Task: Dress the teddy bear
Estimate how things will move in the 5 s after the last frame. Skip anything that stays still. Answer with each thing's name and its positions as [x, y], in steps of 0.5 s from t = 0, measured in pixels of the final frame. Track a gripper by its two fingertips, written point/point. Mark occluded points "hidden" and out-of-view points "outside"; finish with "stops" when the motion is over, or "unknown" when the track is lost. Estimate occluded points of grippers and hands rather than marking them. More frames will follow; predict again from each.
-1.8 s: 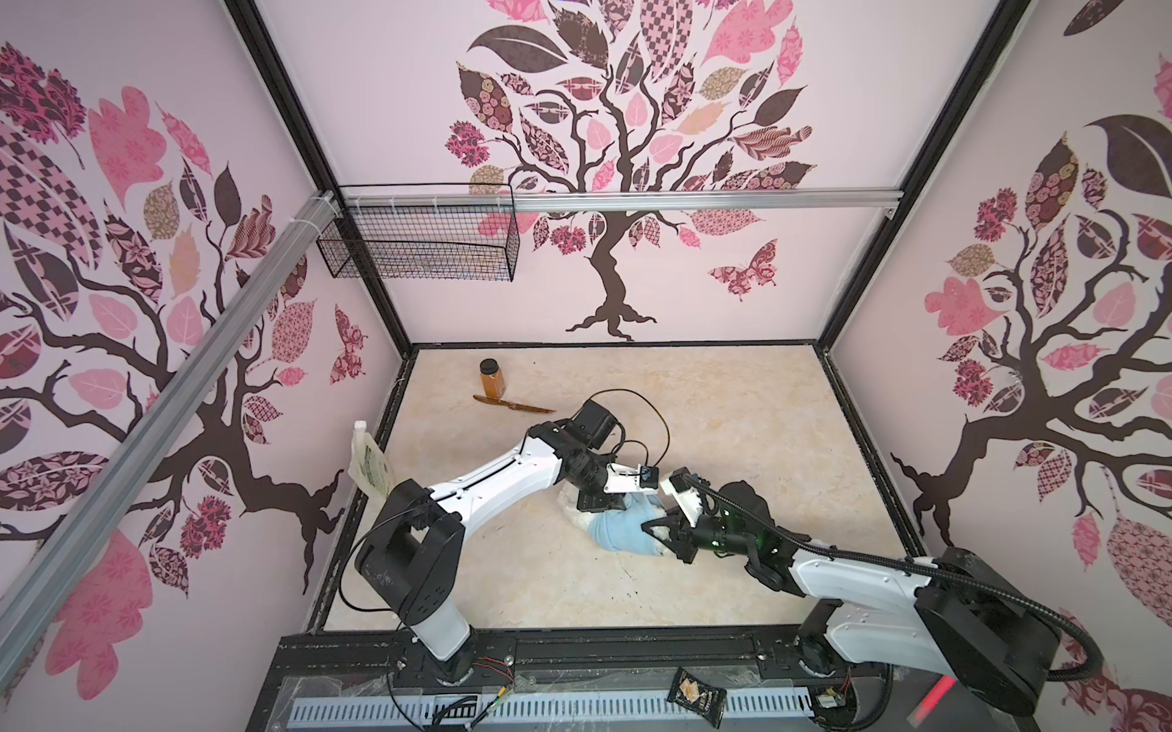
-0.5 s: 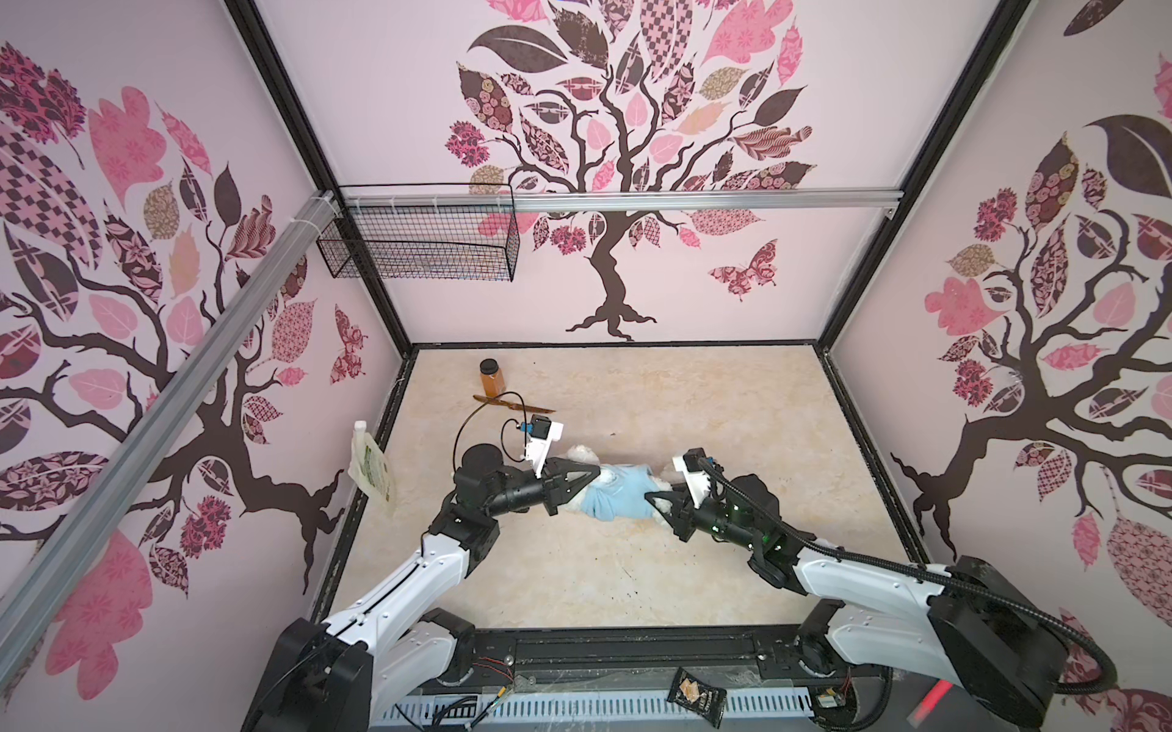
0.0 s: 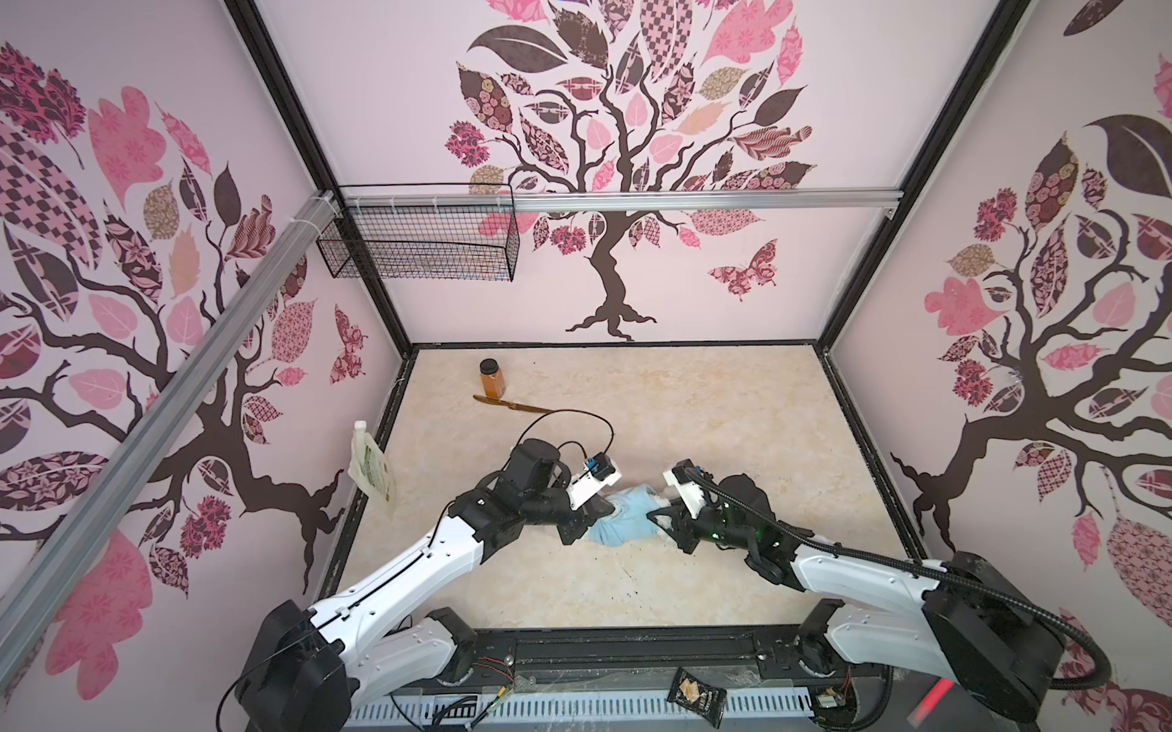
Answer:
robot's left gripper: [611, 509]/[612, 510] [606, 501]/[609, 512] [618, 474]/[618, 481] [618, 472]/[618, 481] [616, 475]/[614, 488] [617, 488]/[615, 501] [624, 492]/[624, 493] [607, 481]/[607, 482] [616, 493]/[617, 494] stops
robot's right gripper: [648, 513]/[652, 509] [647, 512]/[650, 508] [646, 512]/[649, 508] [646, 512]/[649, 508] [646, 514]/[650, 510] [647, 518]/[650, 514] [651, 514]/[654, 510] [655, 499]/[659, 496] [649, 504]/[653, 500] [641, 520]/[659, 501] [629, 499]/[654, 465]

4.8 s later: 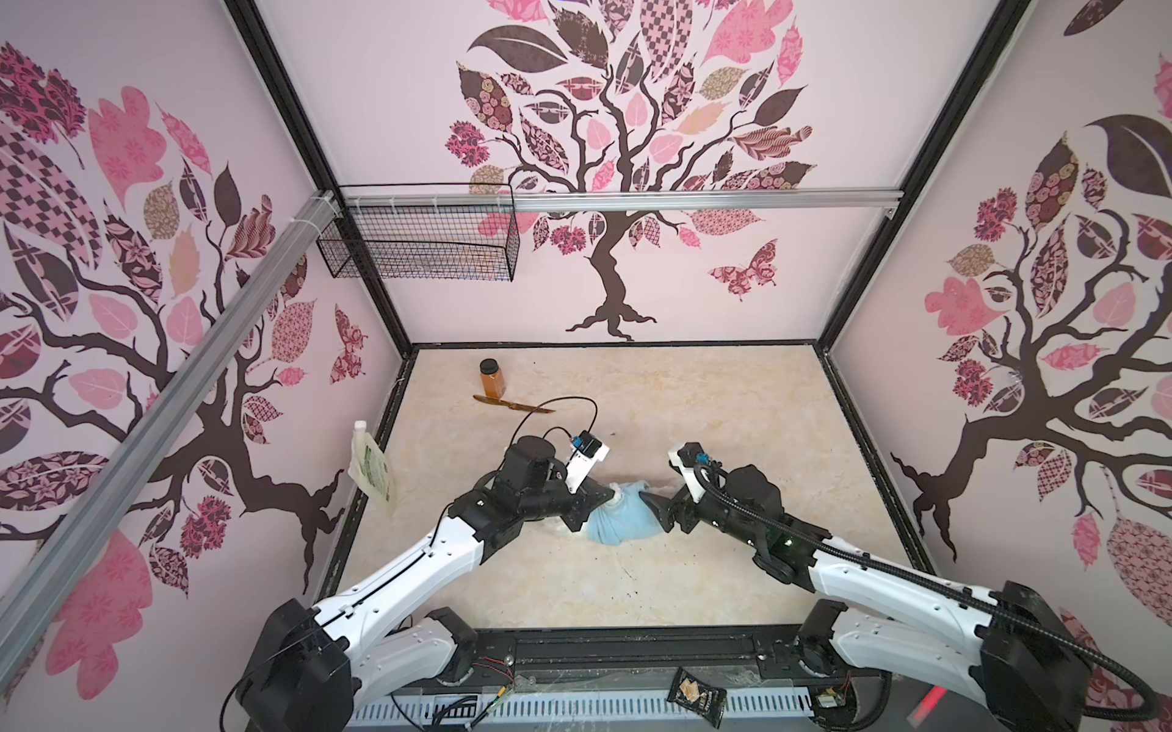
white teddy bear: [613, 511] [611, 514] [609, 517] [606, 520] [608, 526] [610, 529] [612, 531] stops
light blue teddy shirt: [624, 514] [623, 518] [621, 522] [619, 525] [622, 531] [625, 537] [627, 538] [630, 540] stops
robot's left gripper: [612, 492]/[612, 493] [619, 496]/[620, 496] [623, 494]/[624, 495] [622, 499]/[622, 500] [604, 499]/[605, 500] [612, 498]/[620, 513] [630, 503]/[635, 525] [632, 509]/[634, 528] [631, 516]/[631, 521] [632, 506]/[632, 508] [639, 502]/[640, 503]
robot's right gripper: [639, 495]/[668, 465] [613, 518]/[632, 480] [616, 516]/[629, 497] [616, 513]/[625, 498] [621, 520]/[626, 508] [622, 524]/[624, 519] [622, 528]/[624, 523] [624, 530]/[625, 525] [624, 531]/[625, 526] [626, 528]/[639, 498] [621, 520]/[639, 491]

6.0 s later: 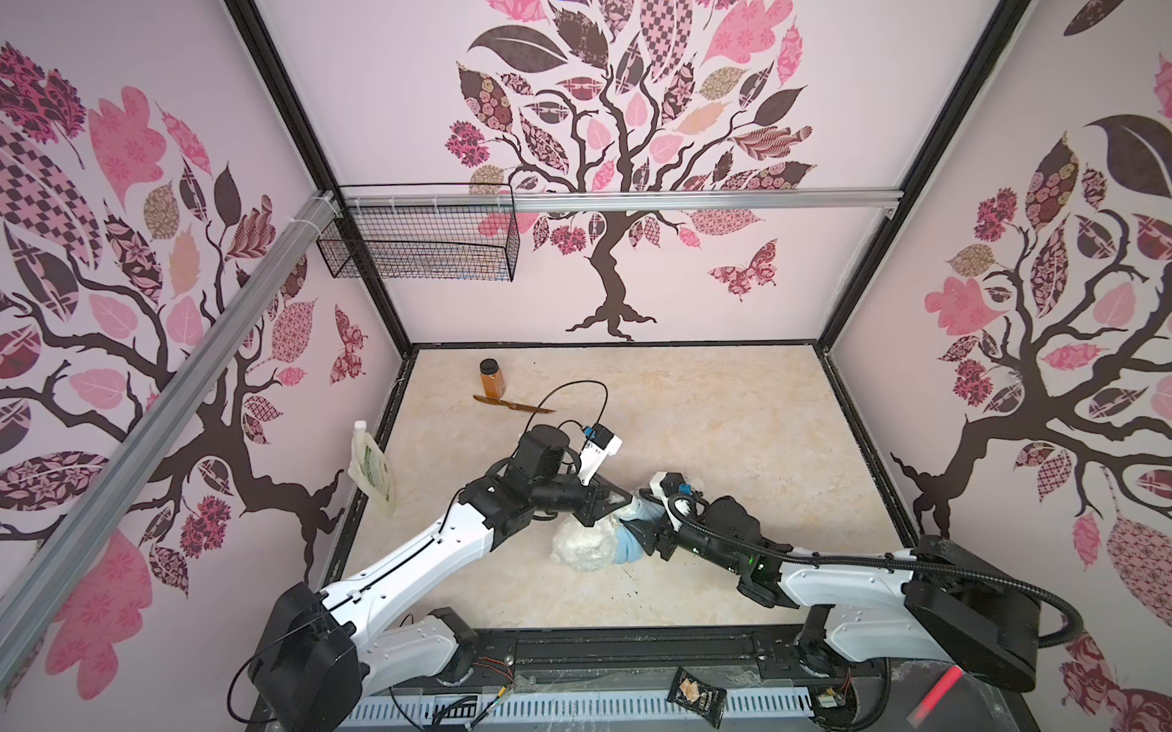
white teddy bear: [617, 531] [617, 533] [617, 533] [615, 514] [621, 507] [635, 534] [639, 539] [645, 528] [645, 509] [629, 501] [619, 505]
light blue teddy shirt: [637, 531] [637, 533] [637, 533] [631, 515] [634, 504] [648, 520] [649, 523] [653, 515] [653, 500] [640, 495] [631, 500]
robot's left gripper: [629, 497]/[630, 497] [633, 497]/[634, 498] [635, 502]/[636, 503] [625, 494]/[626, 495] [623, 477]/[626, 481] [608, 494]/[627, 521] [567, 530]/[603, 535] [609, 556]/[631, 556] [612, 521]/[614, 522] [582, 494]/[583, 496] [574, 498]/[574, 501]
robot's right gripper: [622, 518]/[642, 493] [621, 524]/[641, 491] [621, 523]/[634, 502] [624, 522]/[647, 492] [656, 474]/[689, 449] [648, 481]/[672, 464] [660, 525]/[674, 516] [662, 522]/[675, 515] [665, 491]/[694, 474] [667, 476]/[698, 450] [646, 525]/[664, 486]

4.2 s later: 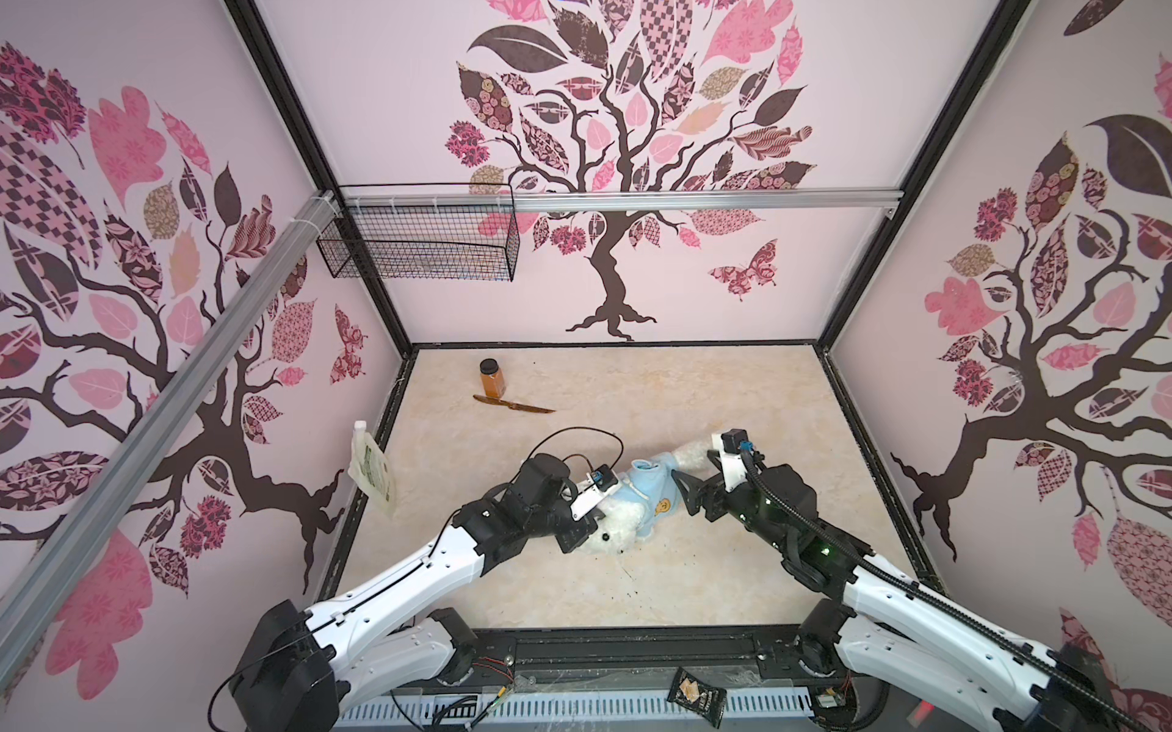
white teddy bear: [639, 500] [622, 503] [619, 507] [620, 510] [621, 513] [621, 514] stops
light blue teddy shirt: [650, 492] [633, 497] [632, 501] [632, 504] [632, 507] [635, 509] [641, 514] stops
robot's left gripper: [602, 511]/[603, 513] [574, 497]/[574, 500] [576, 502]/[576, 504] [580, 511]/[579, 514] [583, 497]/[585, 524] [622, 504]/[623, 520] [642, 511]/[642, 512] [632, 513]/[632, 515] [640, 502]/[639, 509] [647, 499]/[645, 514] [653, 503]/[651, 522]
robot's right gripper: [672, 472]/[707, 454] [652, 499]/[676, 466] [644, 527]/[662, 487] [640, 515]/[646, 499] [646, 512]/[649, 506] stops

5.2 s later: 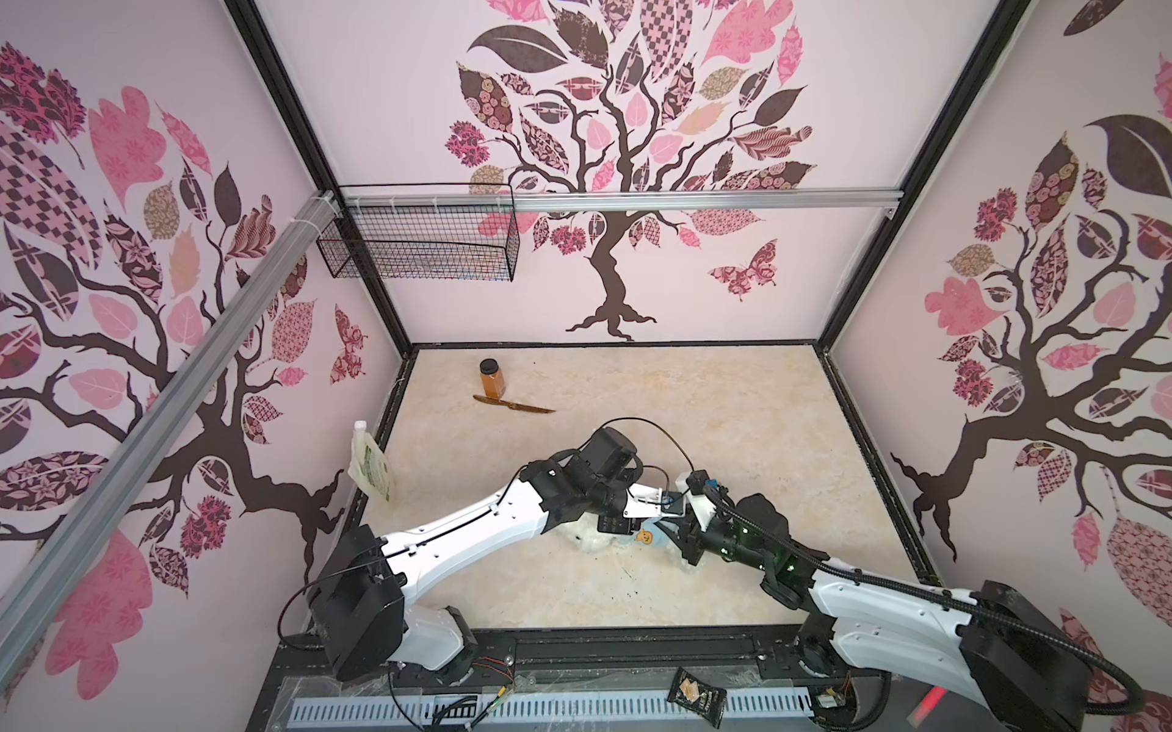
robot's left gripper: [653, 508]/[652, 515] [652, 489]/[653, 491] [639, 489]/[640, 491] [632, 502]/[634, 509] [640, 493]/[641, 499] [645, 499]/[645, 507] [648, 498]/[648, 506] [646, 498]/[646, 506] [642, 497]/[641, 512] [647, 494]/[646, 513] [649, 497]/[649, 499]

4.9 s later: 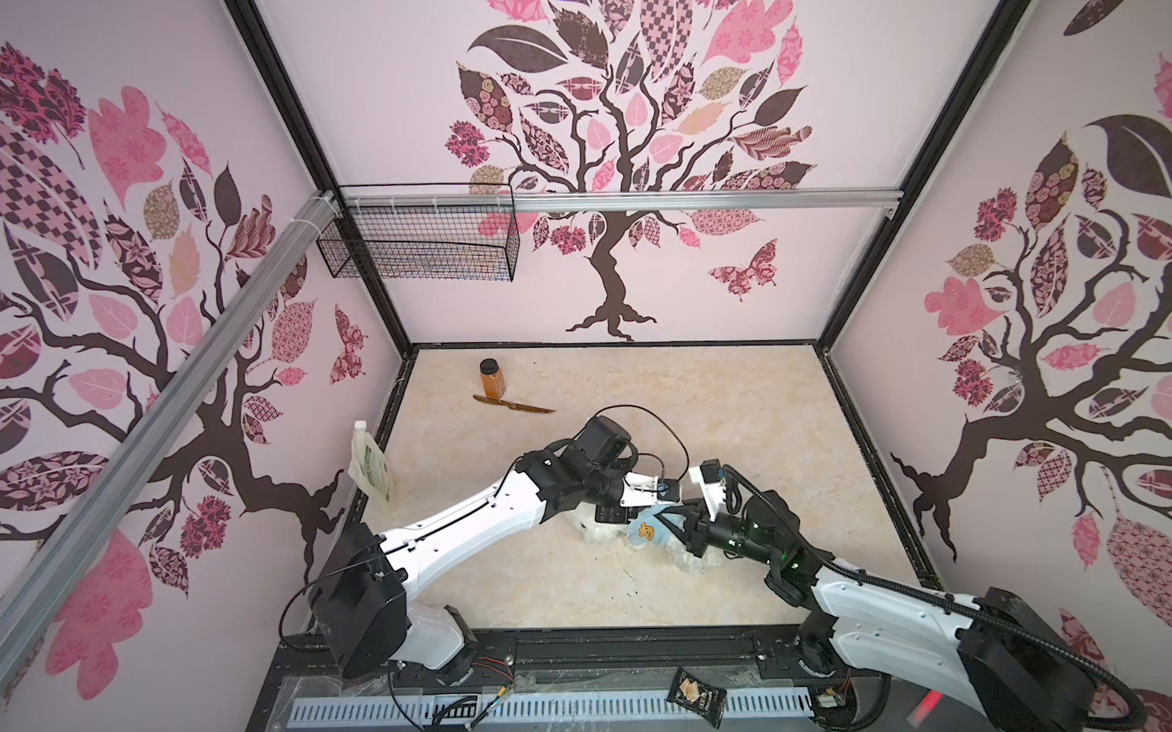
robot's left gripper: [649, 496]/[648, 506] [646, 473]/[647, 475] [636, 471]/[637, 472] [627, 486]/[631, 496] [635, 471]/[641, 494] [647, 491]/[649, 513] [649, 502]/[649, 504] [641, 456]/[642, 457] [642, 481]/[643, 482] stops
robot's right gripper: [653, 510]/[655, 508] [663, 495]/[665, 492] [662, 496]/[665, 493] [653, 510]/[655, 506] [652, 515]/[654, 511] [651, 515]/[653, 511] [651, 515]/[653, 512] [653, 489]/[656, 485] [649, 503]/[671, 479] [633, 508]/[652, 477] [628, 500]/[643, 481]

